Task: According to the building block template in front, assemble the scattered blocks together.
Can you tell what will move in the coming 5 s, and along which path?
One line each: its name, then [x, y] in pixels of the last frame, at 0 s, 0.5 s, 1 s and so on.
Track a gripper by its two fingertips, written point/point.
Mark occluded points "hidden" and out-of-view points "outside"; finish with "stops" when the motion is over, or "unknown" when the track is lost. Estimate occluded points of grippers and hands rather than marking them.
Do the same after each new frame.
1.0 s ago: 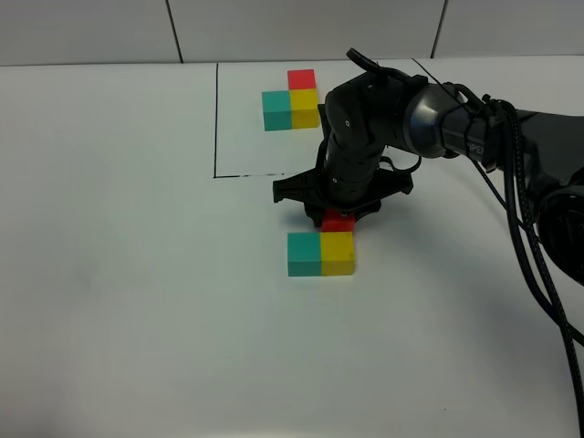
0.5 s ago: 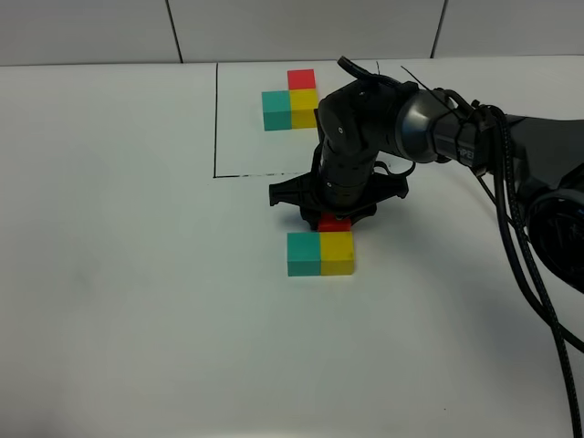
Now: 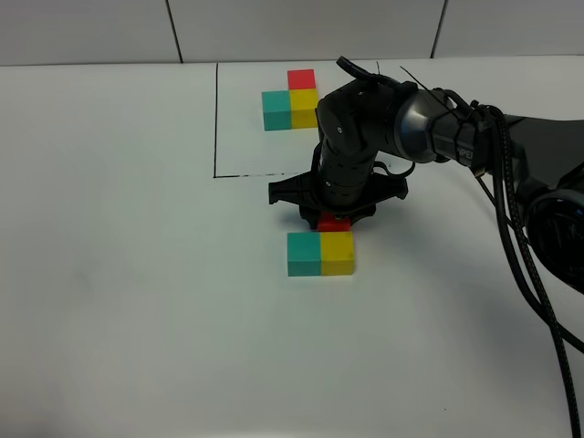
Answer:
black robot gripper: [313, 227]/[352, 224] [312, 229]/[352, 226] [311, 231]/[351, 227] [311, 231]/[351, 228] [308, 232]/[352, 228] [316, 220]/[370, 217] [370, 177]/[436, 172] [424, 133]/[501, 127] outside outside outside

